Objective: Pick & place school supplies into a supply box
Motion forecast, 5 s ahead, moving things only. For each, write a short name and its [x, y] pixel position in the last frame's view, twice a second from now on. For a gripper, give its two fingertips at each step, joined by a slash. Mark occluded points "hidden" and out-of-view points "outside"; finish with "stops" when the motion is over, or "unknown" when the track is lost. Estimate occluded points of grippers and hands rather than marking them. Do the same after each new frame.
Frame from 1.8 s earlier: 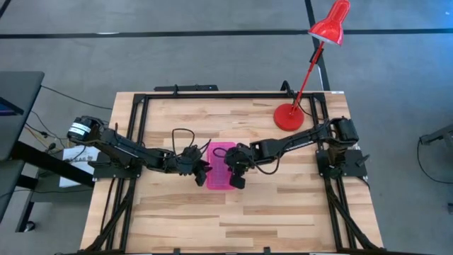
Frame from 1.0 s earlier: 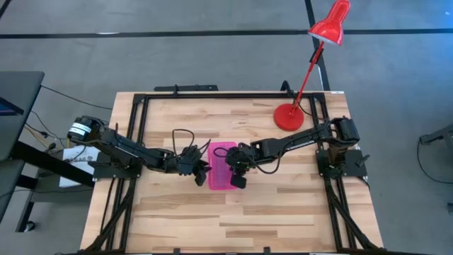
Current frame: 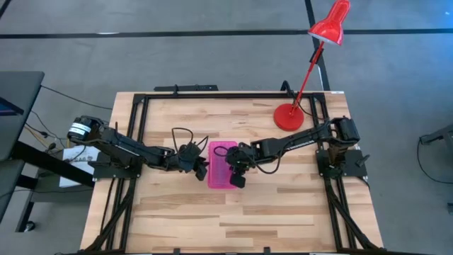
robot's right gripper: [231, 170]/[231, 170] [232, 167]/[232, 167] [233, 166]/[233, 166] [233, 164]/[233, 164] [234, 161]/[234, 161] [239, 159]/[239, 159] [244, 161]/[244, 161] [244, 167]/[244, 167] [243, 168]/[243, 168] stops

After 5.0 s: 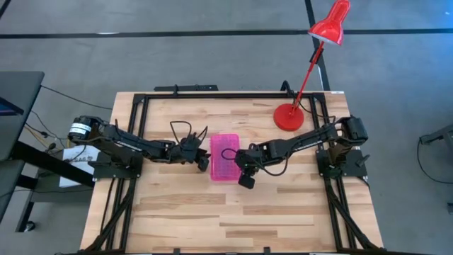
robot's left gripper: [208, 151]/[211, 154] [213, 154]/[216, 157] [213, 158]/[215, 162] [212, 159]/[215, 163] [213, 161]/[216, 164] [213, 145]/[216, 149] [201, 120]/[203, 126] [182, 126]/[184, 132] [173, 132]/[173, 136] [174, 137]/[175, 140] [175, 137]/[175, 140]
robot's right gripper: [241, 170]/[241, 170] [243, 171]/[243, 171] [247, 167]/[247, 167] [247, 167]/[247, 167] [250, 166]/[250, 166] [253, 150]/[253, 150] [260, 135]/[260, 135] [283, 132]/[283, 132] [289, 137]/[289, 137] [285, 141]/[285, 141] [284, 142]/[284, 142]

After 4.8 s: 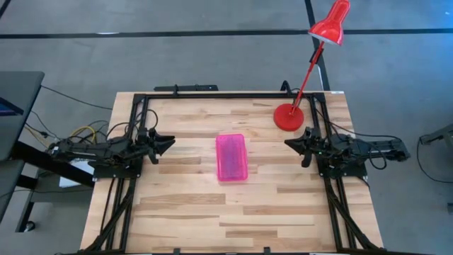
robot's left gripper: [175, 137]/[175, 141] [173, 133]/[174, 136] [176, 145]/[176, 151] stops
robot's right gripper: [284, 142]/[284, 142] [285, 140]/[285, 140] [284, 154]/[284, 154] stops

